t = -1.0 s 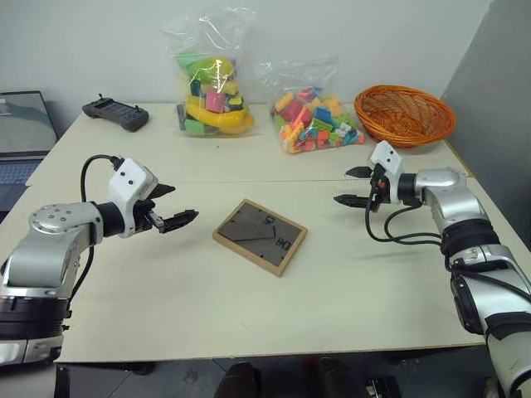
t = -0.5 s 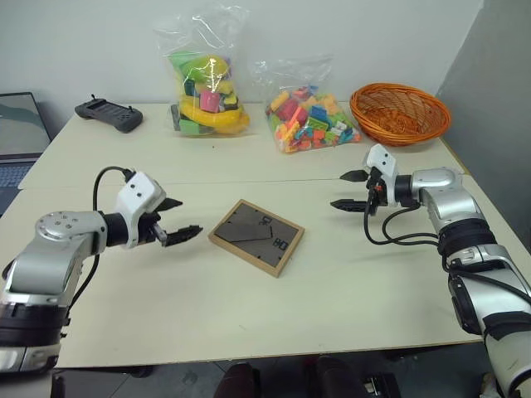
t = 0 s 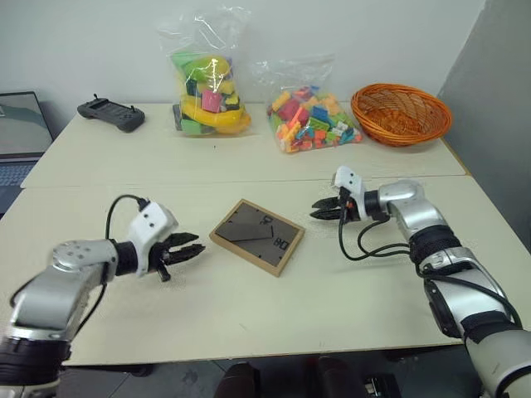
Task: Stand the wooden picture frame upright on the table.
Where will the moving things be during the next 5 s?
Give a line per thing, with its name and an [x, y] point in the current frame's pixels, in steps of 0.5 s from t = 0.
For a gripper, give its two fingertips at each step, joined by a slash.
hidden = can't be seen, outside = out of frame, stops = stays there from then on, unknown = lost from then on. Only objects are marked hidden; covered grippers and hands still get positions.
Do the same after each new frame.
wooden picture frame: [258, 237] [259, 240] [262, 232] [262, 232] [260, 228] [256, 222] [258, 224] [265, 199] [274, 182] [275, 178] [269, 176]
left gripper: [206, 247]/[199, 236] [217, 239]/[217, 236] [235, 231]/[234, 229] [218, 234]/[215, 235] [240, 244]/[236, 246] [266, 247]/[261, 251] [263, 248]/[258, 252] [270, 230]/[265, 235] [279, 219]/[274, 224] [281, 217]/[276, 222] [275, 213]/[270, 218]
right gripper: [309, 215]/[311, 206] [300, 233]/[300, 231] [294, 246]/[295, 244] [300, 222]/[300, 220] [293, 231]/[294, 229] [281, 240]/[281, 237] [288, 240]/[289, 237] [309, 191]/[314, 181] [271, 180]/[283, 159] [270, 185]/[287, 159] [315, 188]/[329, 155]

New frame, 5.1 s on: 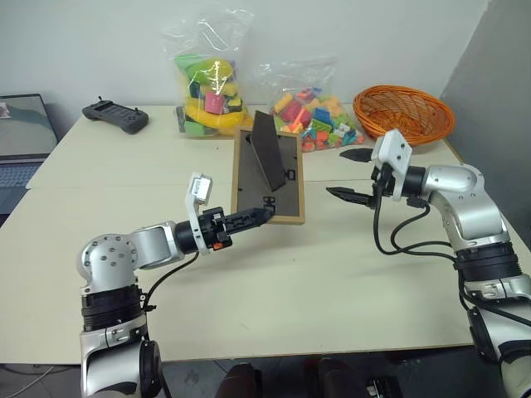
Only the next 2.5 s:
wooden picture frame: [268, 175] [274, 185] [280, 197] [284, 192] [269, 173] [261, 197]
left gripper: [274, 212]/[269, 217] [278, 222]/[273, 227] [282, 235]/[276, 240] [261, 209]/[253, 217] [223, 222]/[192, 206] [234, 230]/[203, 211]
right gripper: [325, 188]/[339, 154] [314, 180]/[322, 166] [294, 166]/[299, 182] [299, 165]/[303, 182] [278, 206]/[284, 193] [268, 226]/[275, 215]

